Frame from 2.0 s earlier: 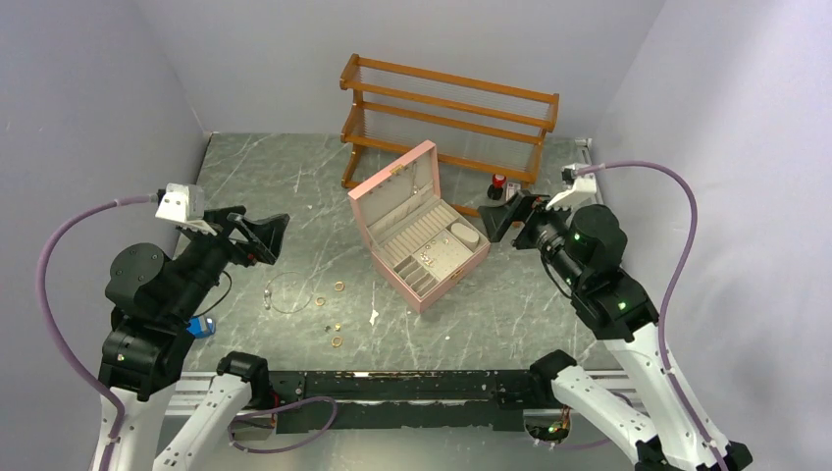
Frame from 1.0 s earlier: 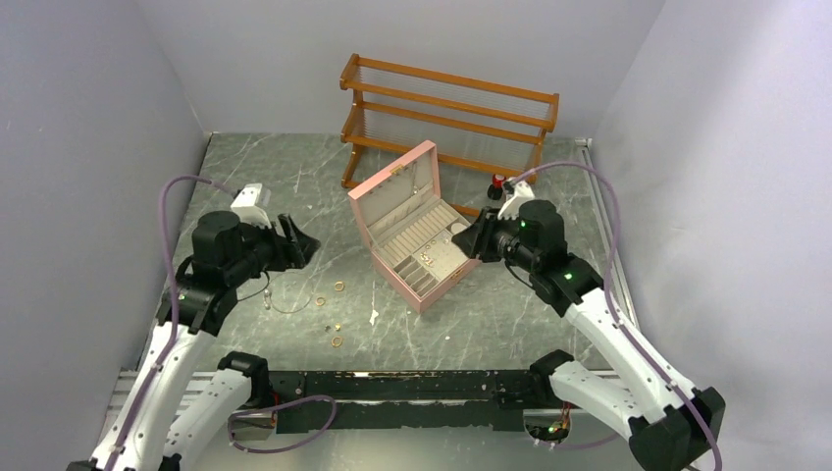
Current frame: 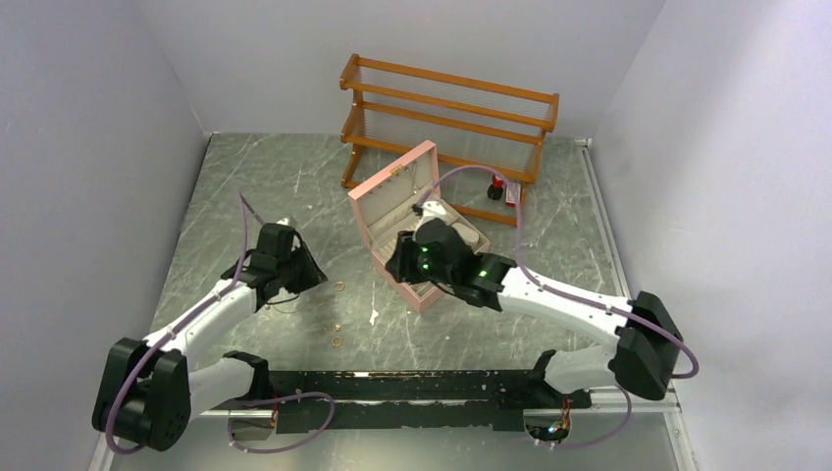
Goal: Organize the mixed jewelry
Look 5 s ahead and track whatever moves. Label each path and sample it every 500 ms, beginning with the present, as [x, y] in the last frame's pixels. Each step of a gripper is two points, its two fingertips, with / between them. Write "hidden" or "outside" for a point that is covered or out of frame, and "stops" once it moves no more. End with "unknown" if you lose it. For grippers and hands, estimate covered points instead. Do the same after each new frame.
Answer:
robot's left gripper: [318, 280]/[325, 277] [256, 257]/[278, 239] [259, 265]/[282, 247] [262, 268]/[285, 251] [268, 272]/[291, 256] [267, 272]/[291, 256] [305, 274]/[319, 266] [332, 275]/[340, 272] [333, 276]/[338, 274] [337, 279]/[338, 278] [340, 278]/[342, 277]
robot's right gripper: [386, 265]/[399, 263] [332, 290]/[348, 283] [341, 290]/[349, 286] [339, 285]/[347, 282] [338, 283]/[344, 280] [350, 285]/[351, 285] [350, 280]/[351, 280] [343, 277]/[344, 277] stops

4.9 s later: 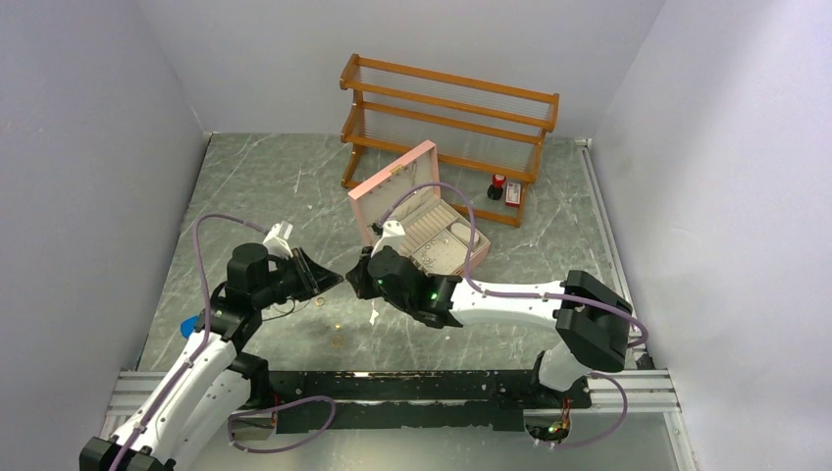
gold ring: hidden [345, 271] [354, 259] [358, 250] [359, 251] [359, 252] [360, 252] [370, 247] hidden hidden hidden
robot's left gripper: [339, 278]/[341, 277] [341, 274]/[342, 274] [350, 260]/[350, 260] [357, 250]/[357, 251] [358, 254]/[358, 254] [358, 254]/[358, 255] [358, 254]/[358, 254] [351, 254]/[358, 260] [328, 240]/[351, 249] [311, 242]/[340, 249] [307, 244]/[338, 248]
robot's right gripper: [348, 274]/[349, 273] [346, 270]/[358, 268] [365, 250]/[382, 248] [358, 253]/[364, 250] [361, 248]/[363, 247] [360, 248]/[362, 248] [361, 250]/[361, 250] [372, 246]/[374, 246] [419, 226]/[422, 225] [429, 221]/[431, 219] [436, 216]/[438, 214]

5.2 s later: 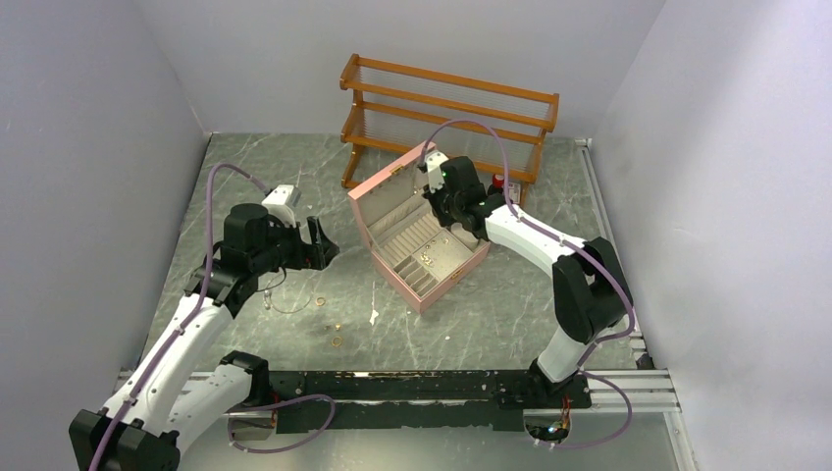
robot's right gripper: [436, 212]/[438, 210] [434, 218]/[436, 217] [433, 219]/[435, 217] [432, 219]/[434, 218] [433, 219]/[435, 217] [432, 218]/[434, 217] [432, 219]/[434, 218] [432, 221]/[434, 220] [430, 220]/[434, 218] [428, 211]/[445, 207] [455, 219]/[486, 222]

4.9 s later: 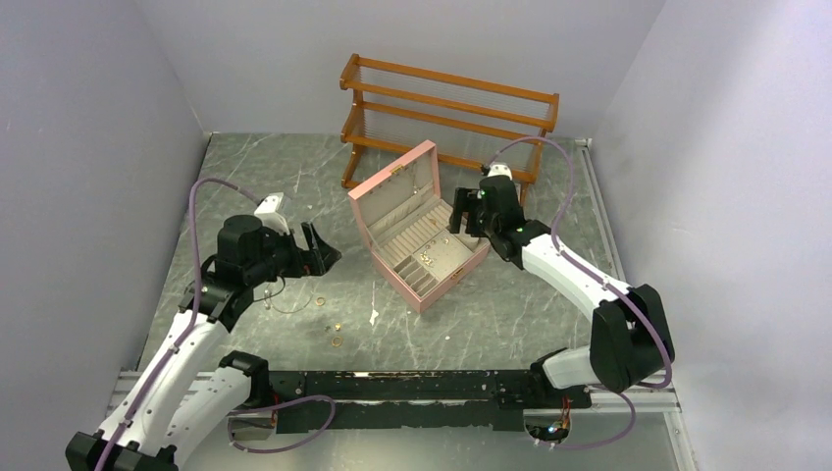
robot's left gripper: [309, 254]/[339, 254] [335, 266]/[357, 260] [337, 267]/[358, 258] [314, 276]/[339, 265] [315, 303]/[335, 298] [325, 314]/[342, 312] [319, 298]/[330, 295] [322, 294]/[328, 293] [321, 297]/[327, 296] [332, 299]/[336, 298] [336, 293]/[338, 292]
robot's right gripper: [452, 219]/[483, 220] [467, 234]/[494, 240] [461, 250]/[482, 256] [461, 253]/[483, 261] [449, 241]/[471, 245] [443, 243]/[462, 246] [438, 247]/[454, 248] [437, 249]/[451, 250] stops

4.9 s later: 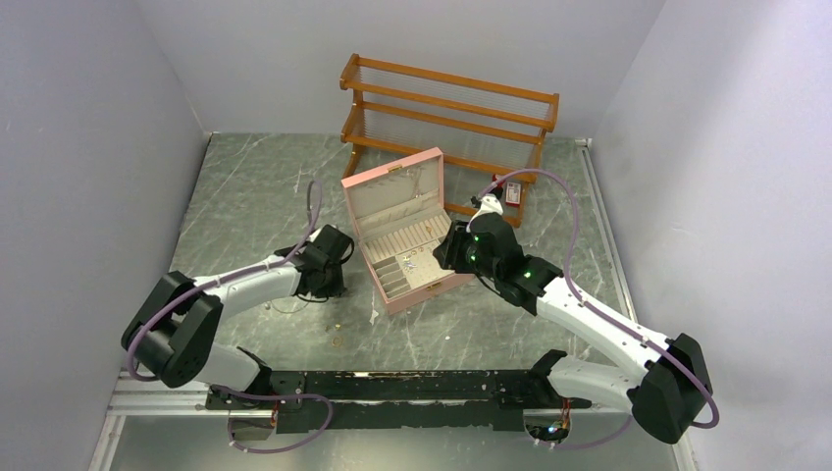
small gold ring: hidden hidden hidden hidden [398, 238] [395, 219] [384, 221] stops
robot's left gripper: [335, 293]/[338, 293] [338, 294]/[338, 294] [359, 273]/[359, 273] [393, 252]/[394, 252] [398, 241]/[398, 241] [395, 218]/[395, 218] [380, 219]/[380, 219] stops
robot's right gripper: [435, 251]/[448, 252] [435, 249]/[447, 250] [419, 251]/[432, 251] [405, 250]/[414, 251] [408, 240]/[410, 238] [401, 247]/[413, 236] [373, 248]/[394, 232] [368, 232]/[392, 218] [379, 233]/[400, 220] [373, 235]/[396, 221] [374, 230]/[386, 223]

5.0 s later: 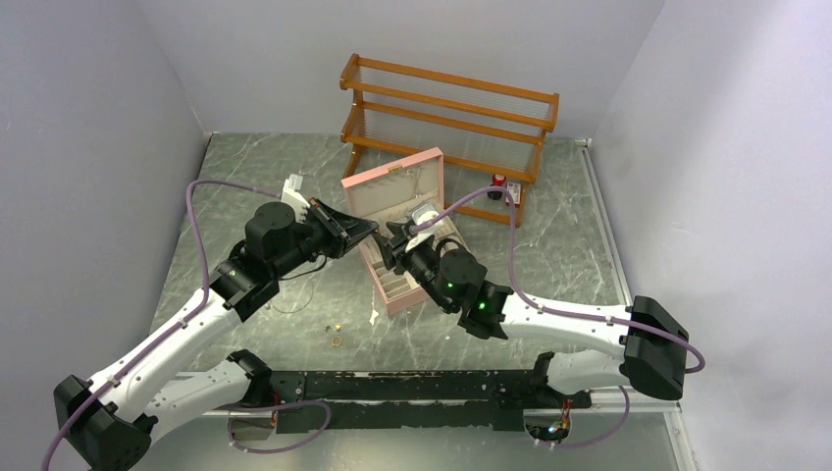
robot's left gripper: [376, 224]/[376, 224] [376, 224]/[376, 224] [362, 243]/[365, 240] [341, 264]/[363, 253] [334, 284]/[356, 276] [350, 277]/[371, 273] [359, 276]/[375, 274] [360, 272]/[369, 272] [353, 276]/[360, 276] [338, 279]/[346, 278] [316, 304]/[333, 300]
robot's right gripper: [374, 230]/[386, 222] [380, 225]/[380, 225] [391, 243]/[397, 241] [404, 264]/[424, 260] [413, 267]/[433, 265] [438, 246]/[460, 247] [454, 235]/[476, 240] [451, 241]/[472, 246] [451, 248]/[470, 253] [447, 259]/[466, 262] [459, 232]/[481, 236]

